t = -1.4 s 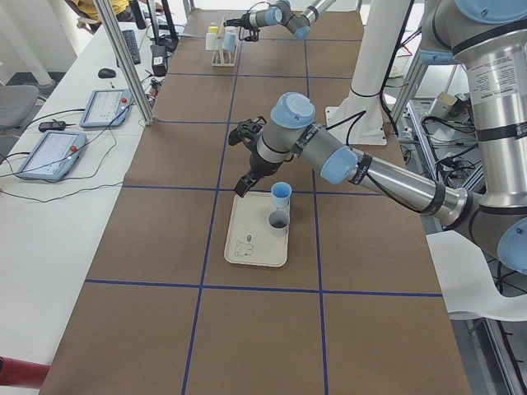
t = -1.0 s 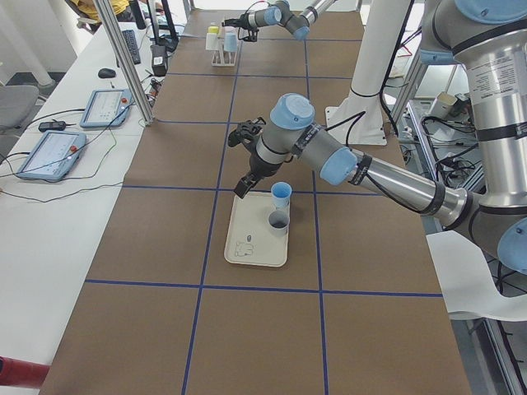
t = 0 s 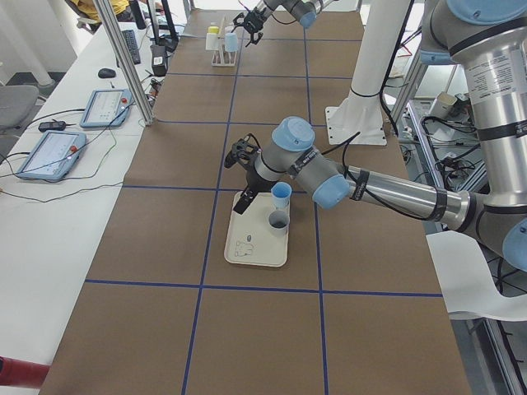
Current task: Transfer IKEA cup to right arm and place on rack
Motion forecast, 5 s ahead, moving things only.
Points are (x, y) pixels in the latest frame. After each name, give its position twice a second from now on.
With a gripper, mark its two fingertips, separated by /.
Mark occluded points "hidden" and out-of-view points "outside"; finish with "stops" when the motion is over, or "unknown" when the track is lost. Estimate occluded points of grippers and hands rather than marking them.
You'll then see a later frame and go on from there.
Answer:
grey cup: (279, 223) (279, 223) (279, 223) (279, 223) (279, 223) (278, 222) (277, 220) (277, 216) (276, 175) (275, 135) (274, 106)
robot's left gripper: (237, 210)/(251, 189) (251, 210)/(262, 190) (265, 217)/(273, 196) (268, 230)/(276, 209) (269, 237)/(275, 220) (272, 233)/(276, 224) (274, 229)/(275, 226) (273, 224)/(273, 224) (267, 202)/(267, 201) (270, 149)/(270, 149) (275, 96)/(275, 96)
robot's right gripper: (247, 46)/(234, 34) (259, 53)/(246, 44) (265, 59)/(251, 52) (266, 61)/(253, 54) (266, 62)/(253, 55) (266, 62)/(252, 55) (266, 63)/(252, 56) (267, 63)/(253, 57) (271, 72)/(256, 66) (281, 79)/(264, 75) (288, 84)/(270, 81)

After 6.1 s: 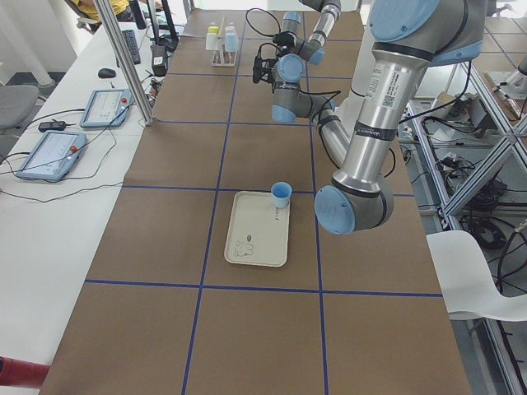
grey cup: (271, 72) (272, 75) (274, 77) (271, 76) (266, 74) (260, 73) (252, 55) (244, 33) (235, 11) stops
robot's left gripper: (275, 78)/(275, 78) (277, 81)/(277, 81) (277, 84)/(278, 84) (277, 85)/(277, 84) (275, 85)/(275, 81) (265, 98)/(268, 77) (259, 125)/(268, 106) (244, 163)/(260, 146) (239, 180)/(258, 165) stops
robot's right gripper: (290, 85)/(270, 83) (289, 84)/(270, 82) (289, 84)/(270, 81) (288, 84)/(270, 82) (284, 84)/(270, 82) (272, 81)/(259, 78) (249, 68)/(236, 63) (237, 41)/(226, 34) (238, 9)/(229, 3) outside outside/(226, 0)

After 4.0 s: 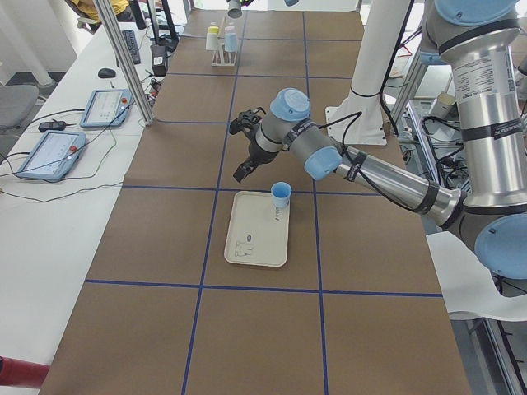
grey cup: (235, 9) (234, 10) (234, 11) (234, 12) (234, 14) (233, 16) (233, 19) (232, 21) (231, 23) (231, 25) (231, 27)
robot's right gripper: (238, 8)/(229, 2) outside (234, 1)/(226, 1) (236, 4)/(229, 6) (237, 7)/(229, 9) (236, 9)/(228, 11) (236, 10)/(228, 12) (233, 12)/(226, 15) stops

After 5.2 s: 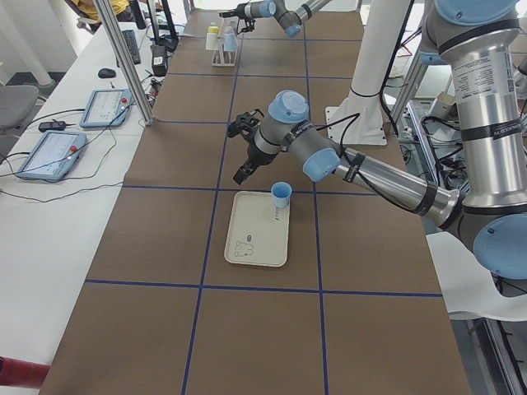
blue cup: (281, 195) (281, 195) (281, 195) (281, 195) (281, 195) (281, 195) (280, 194) (279, 194) (279, 180) (278, 162) (277, 119)
robot's left gripper: (239, 182)/(256, 165) (236, 185)/(251, 166) (241, 187)/(252, 167) (256, 191)/(262, 171) (271, 196)/(275, 177) (277, 200)/(281, 182) (277, 203)/(279, 191) (278, 199)/(278, 197) (277, 195)/(277, 195) (278, 166)/(278, 165) (277, 113)/(277, 113)
robot's right gripper: (232, 12)/(222, 15) (232, 21)/(222, 17) (241, 32)/(229, 20) (252, 35)/(239, 23) (257, 37)/(244, 27) (257, 37)/(244, 28) (257, 38)/(244, 28) (258, 38)/(245, 29) (258, 39)/(245, 29) (262, 50)/(247, 42) (270, 73)/(253, 67)

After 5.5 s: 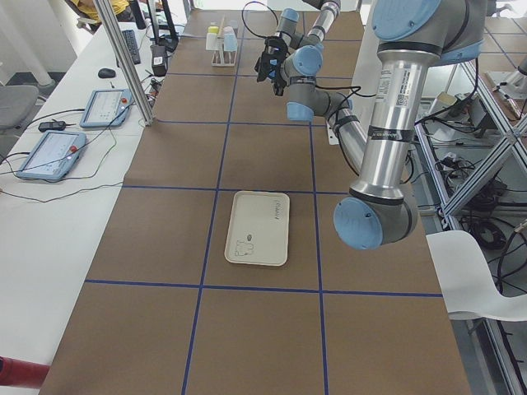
blue cup: (276, 77) (275, 76) (275, 75) (277, 76) (277, 75) (276, 75) (265, 73) (254, 71) (240, 58) (224, 33) (207, 9)
robot's left gripper: (274, 81)/(274, 81) (270, 78)/(270, 78) (274, 84)/(274, 83) (279, 85)/(279, 85) (279, 87)/(279, 86) (279, 87)/(279, 86) (275, 95)/(278, 78) (262, 125)/(269, 105) (246, 165)/(259, 148) (236, 194)/(254, 178) (237, 198)/(256, 181)
robot's right gripper: (278, 88)/(260, 82) (285, 91)/(267, 86) (289, 87)/(269, 83) (289, 86)/(270, 82) (289, 86)/(270, 82) (287, 87)/(273, 84) (287, 88)/(273, 85) (271, 86)/(259, 82) (245, 61)/(234, 54) (223, 22)/(212, 14) outside

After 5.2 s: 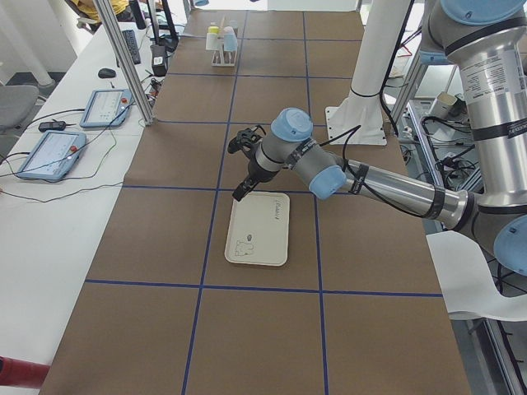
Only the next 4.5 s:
blue cup: (201, 0) (203, 5) (205, 9) (208, 13) (210, 16) (211, 17) stops
robot's right gripper: outside outside (207, 4)/(199, 4) (211, 7)/(203, 7) (213, 10)/(205, 10) stops

